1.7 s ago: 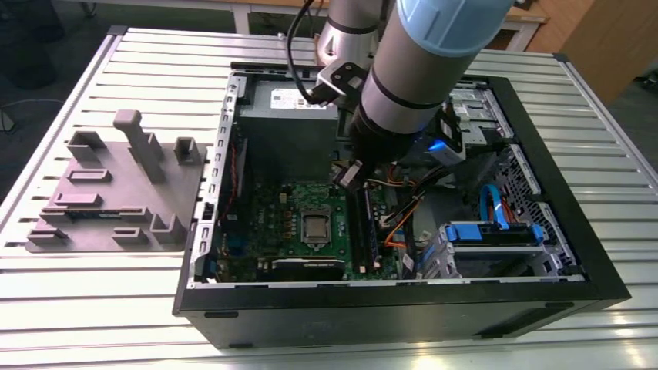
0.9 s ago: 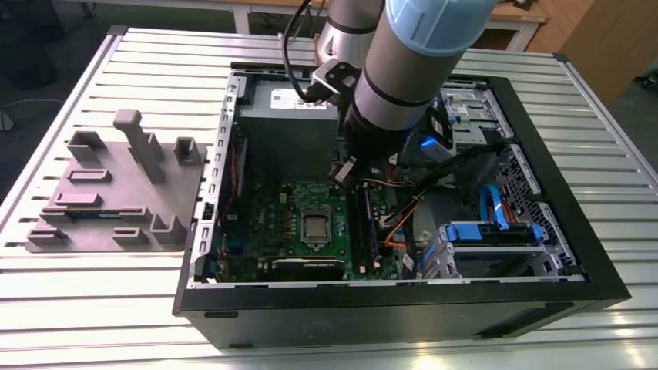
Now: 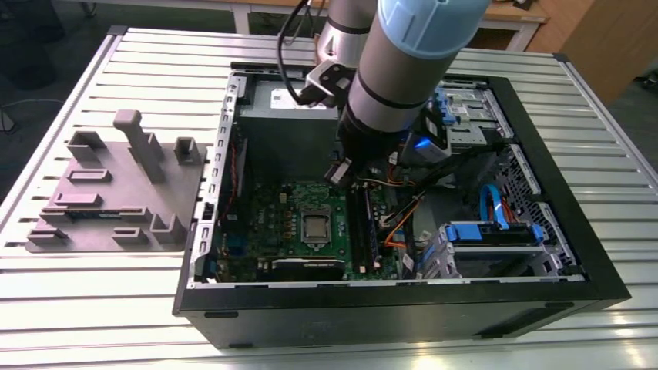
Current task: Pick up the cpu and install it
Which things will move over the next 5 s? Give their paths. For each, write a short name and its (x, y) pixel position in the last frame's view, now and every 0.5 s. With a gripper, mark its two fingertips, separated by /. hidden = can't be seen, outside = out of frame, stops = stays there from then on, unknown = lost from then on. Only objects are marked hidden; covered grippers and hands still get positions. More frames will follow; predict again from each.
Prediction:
gripper: (350, 184)/(350, 184) (350, 187)/(349, 187) (350, 191)/(350, 191) stops

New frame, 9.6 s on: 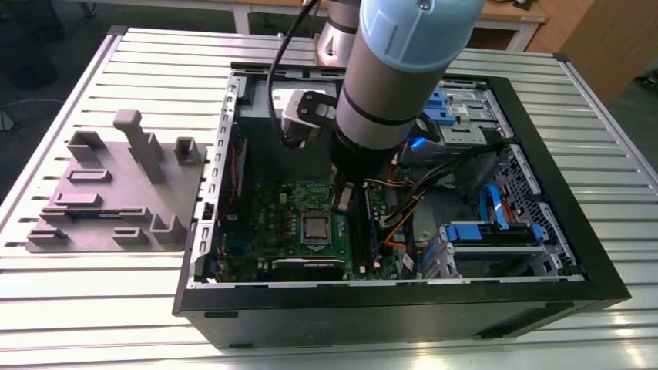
gripper: (344, 201)/(344, 201) (342, 202)/(342, 202) (342, 202)/(342, 202) (342, 202)/(342, 202) (342, 202)/(342, 202) (341, 203)/(341, 204) (342, 204)/(342, 204) (341, 205)/(341, 205) (341, 210)/(341, 210) (341, 214)/(341, 214) (341, 218)/(341, 218)

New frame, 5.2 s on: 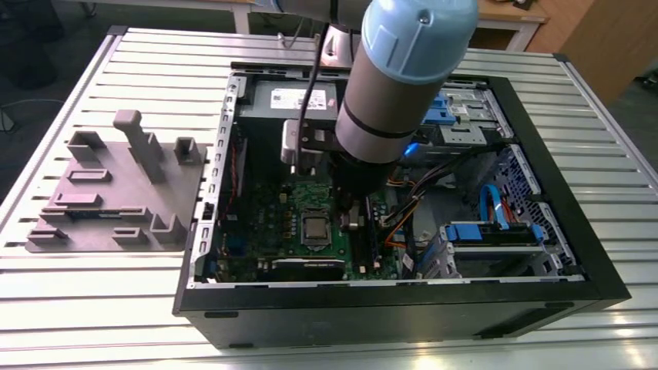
gripper: (341, 220)/(341, 220) (341, 225)/(341, 225) (341, 229)/(341, 229) (341, 233)/(341, 233) (341, 236)/(341, 236) (340, 239)/(340, 239) stops

